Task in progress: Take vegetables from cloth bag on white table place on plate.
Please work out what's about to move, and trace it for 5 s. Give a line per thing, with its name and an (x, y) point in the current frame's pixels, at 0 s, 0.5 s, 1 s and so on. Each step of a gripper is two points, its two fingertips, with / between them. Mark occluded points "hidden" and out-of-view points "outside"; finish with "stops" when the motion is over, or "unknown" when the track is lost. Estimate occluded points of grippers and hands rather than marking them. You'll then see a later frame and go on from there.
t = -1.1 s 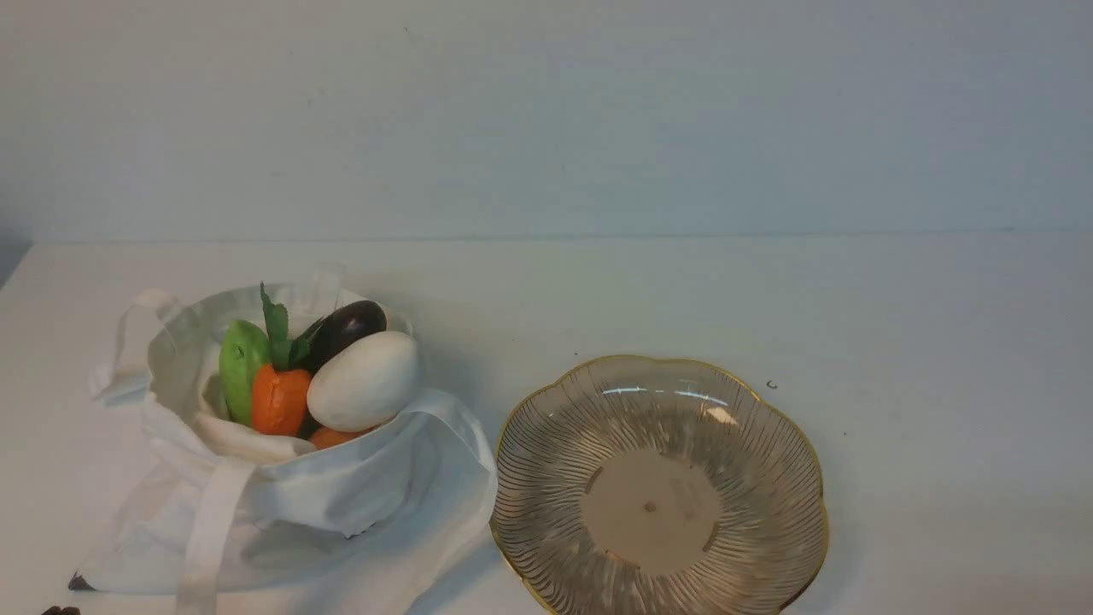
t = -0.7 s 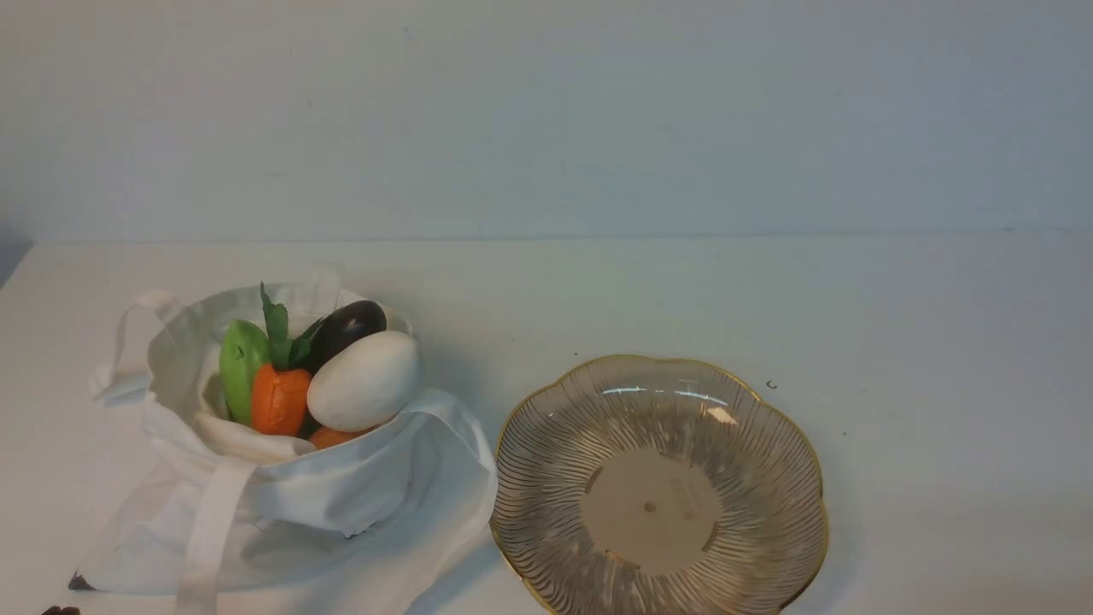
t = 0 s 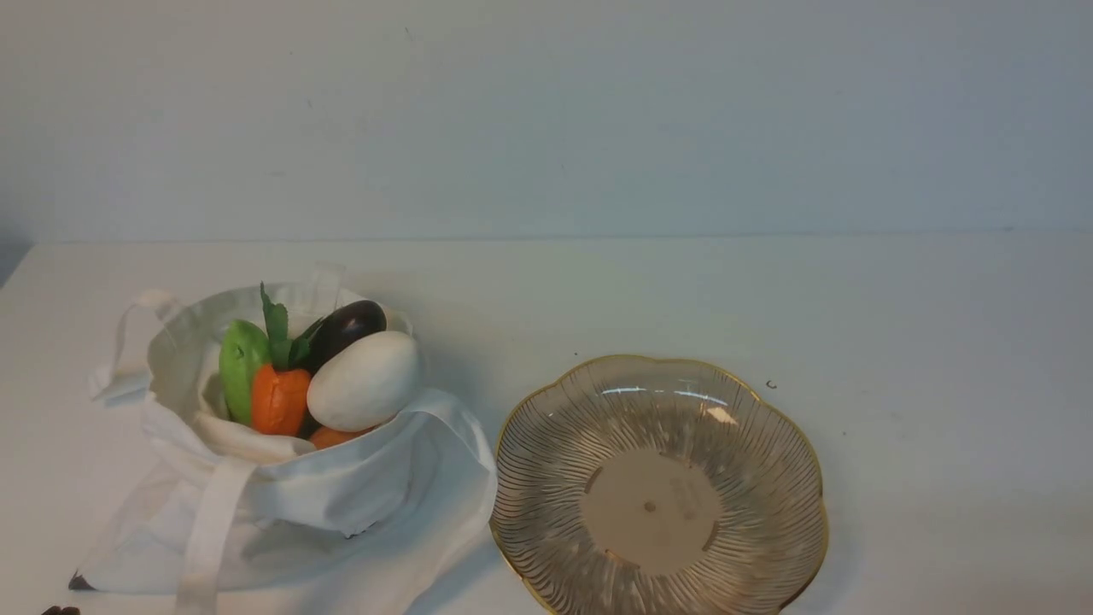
white radish with green leaves: (360, 384) (360, 384) (360, 384) (360, 384) (360, 384) (360, 384) (367, 375) (394, 272) (554, 328) (644, 430) (683, 466)
robot's left gripper: outside (35, 538)/(35, 538) outside (152, 353)/(152, 353) (327, 291)/(345, 312) (340, 313)/(387, 377) (374, 340)/(409, 391) (362, 242)/(402, 283) (613, 285)/(651, 345) (652, 403)/(692, 462) (628, 281)/(696, 349)

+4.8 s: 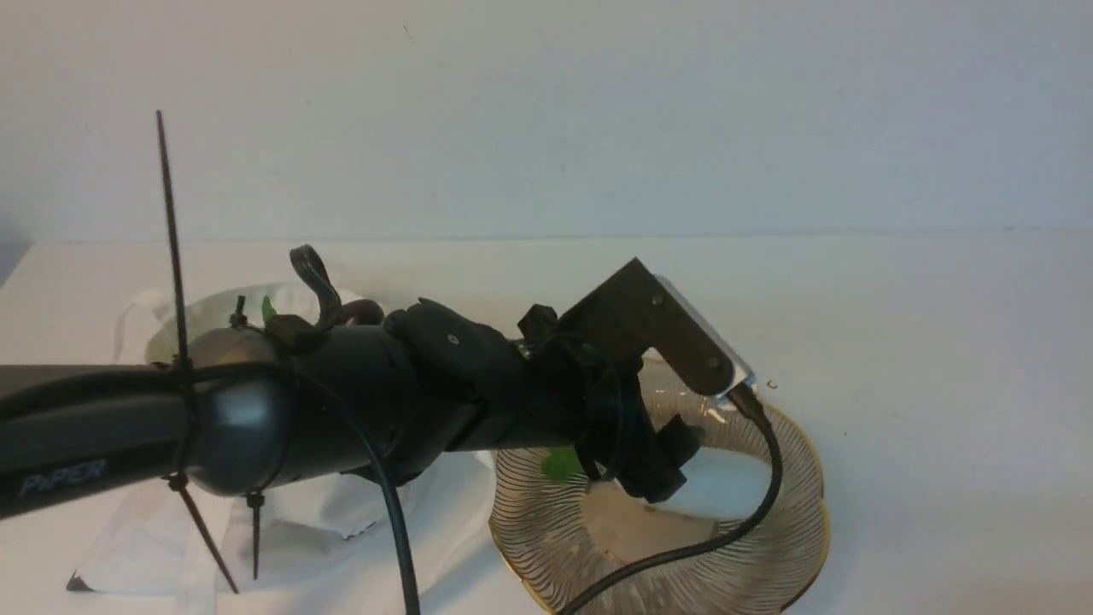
white radish with green leaves: (680, 480) (688, 439) (690, 436) (686, 448) stops
robot's left gripper: (637, 365)/(699, 439) (603, 69)/(606, 71) outside outside outside outside (51, 493)/(51, 493) outside stops

